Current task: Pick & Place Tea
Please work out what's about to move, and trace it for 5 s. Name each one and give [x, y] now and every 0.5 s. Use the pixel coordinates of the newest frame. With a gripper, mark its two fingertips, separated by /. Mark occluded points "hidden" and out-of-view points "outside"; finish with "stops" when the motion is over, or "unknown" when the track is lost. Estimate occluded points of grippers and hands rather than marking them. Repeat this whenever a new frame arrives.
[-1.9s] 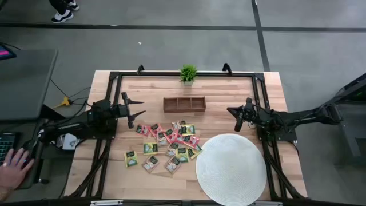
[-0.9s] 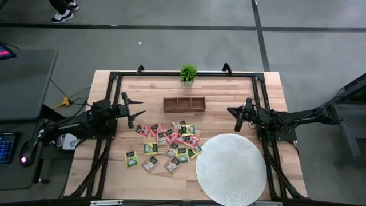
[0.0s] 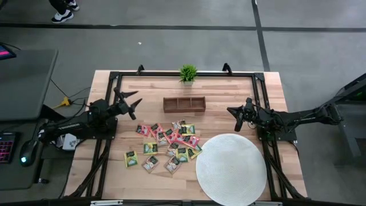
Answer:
robot's left gripper: [139, 92]/[142, 99] [142, 97]/[145, 105] [140, 95]/[143, 103] [140, 93]/[143, 101] [137, 93]/[140, 101] [127, 90]/[130, 98] [127, 92]/[130, 100] [127, 94]/[130, 101] [124, 102]/[128, 107] [125, 101]/[128, 104] [129, 92]/[131, 94]
robot's right gripper: [227, 109]/[227, 109] [227, 109]/[227, 109] [227, 109]/[227, 109] [227, 109]/[227, 109] [227, 109]/[227, 109] [226, 108]/[226, 108] [229, 103]/[229, 103] [216, 102]/[216, 102] [180, 109]/[180, 109] [166, 113]/[166, 112] [167, 111]/[167, 110]

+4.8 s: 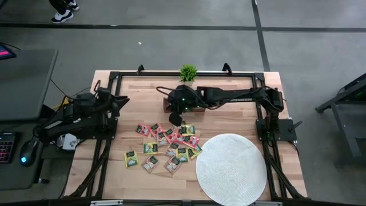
robot's left gripper: [128, 96]/[130, 98] [136, 85]/[137, 88] [136, 52]/[138, 56] [134, 39]/[136, 41] [136, 59]/[137, 61] [142, 64]/[143, 66] [144, 82]/[144, 83] [141, 97]/[140, 98] [139, 108]/[137, 110] [141, 118]/[138, 122] [141, 121]/[138, 125]
robot's right gripper: [167, 110]/[167, 110] [167, 111]/[167, 111] [167, 112]/[167, 111] [167, 111]/[168, 110] [168, 110]/[168, 110] [168, 111]/[168, 110] [168, 112]/[168, 111] [168, 113]/[168, 113] [168, 116]/[168, 115] [168, 117]/[168, 117] [168, 119]/[168, 119]

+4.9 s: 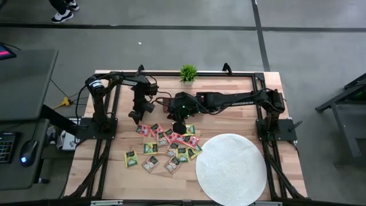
pink tea packet: [143, 129] [143, 129] [143, 129] [143, 129] [143, 129] [144, 130] [143, 130] [139, 130] [141, 127] [149, 111] [157, 98]
robot's left gripper: [141, 121]/[138, 125] [141, 121]/[139, 126] [141, 121]/[139, 126] [141, 123]/[139, 128] [141, 125]/[138, 129] [141, 125]/[139, 129] [141, 126]/[141, 127] [138, 126]/[138, 126] [139, 123]/[139, 123] [146, 107]/[146, 107] [153, 95]/[153, 95]
robot's right gripper: [168, 119]/[168, 119] [168, 118]/[168, 118] [168, 118]/[168, 118] [168, 118]/[168, 118] [168, 118]/[168, 118] [168, 118]/[168, 118] [168, 117]/[168, 117] [168, 117]/[168, 117] [168, 117]/[168, 117] [172, 117]/[172, 117] [182, 99]/[182, 98]

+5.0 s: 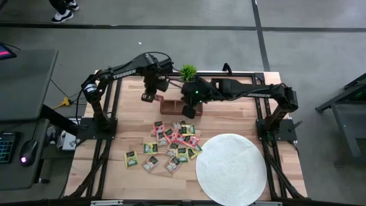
pink tea packet: [157, 98] [160, 95] [161, 94] [163, 95] [166, 97] [168, 97] [169, 96] [174, 89] [179, 81] [197, 61] [199, 55]
robot's left gripper: [153, 95]/[153, 95] [156, 92]/[156, 92] [156, 92]/[156, 92] [158, 92]/[158, 92] [161, 94]/[161, 94] [163, 94]/[163, 94] [163, 95]/[163, 95] [162, 91]/[162, 92] [160, 66]/[160, 71] [174, 51]/[173, 57] [184, 46]/[184, 53]
robot's right gripper: [182, 99]/[182, 98] [189, 98]/[189, 98] [176, 98]/[176, 98] [174, 100]/[176, 96] [169, 101]/[171, 95] [171, 99]/[172, 95] [171, 98]/[171, 97] [172, 98]/[172, 98] [177, 89]/[177, 89] [205, 64]/[205, 64] [205, 59]/[205, 59]

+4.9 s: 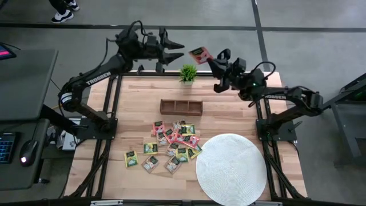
pink tea packet: [200, 55] [196, 53] [195, 54] [194, 55] [194, 57] [194, 59] [192, 69] [176, 90] [170, 101] [169, 103] [168, 104]
robot's left gripper: [184, 46]/[183, 53] [184, 49]/[183, 56] [187, 51]/[185, 58] [191, 53]/[190, 59] [190, 54]/[190, 55] [191, 55]/[191, 55] [191, 68]/[191, 68] [177, 89]/[177, 89] [173, 99]/[173, 99] stops
robot's right gripper: [207, 59]/[207, 59] [204, 56]/[204, 56] [202, 57]/[202, 57] [201, 58]/[201, 58] [200, 59]/[200, 59] [200, 58]/[200, 56] [207, 64]/[208, 55] [217, 67]/[219, 58] stops

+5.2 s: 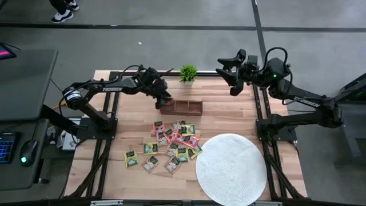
robot's left gripper: [171, 97]/[172, 100] [168, 87]/[169, 92] [160, 96]/[161, 102] [162, 117]/[163, 124] [148, 135]/[148, 142] [131, 146]/[132, 153] [123, 149]/[123, 156] [127, 150]/[127, 156] [128, 151]/[129, 158] stops
robot's right gripper: [215, 69]/[217, 60] [209, 80]/[210, 72] [196, 96]/[196, 93] [194, 121]/[194, 121] [188, 130]/[188, 130] [178, 139]/[178, 139] [165, 147]/[165, 147] stops

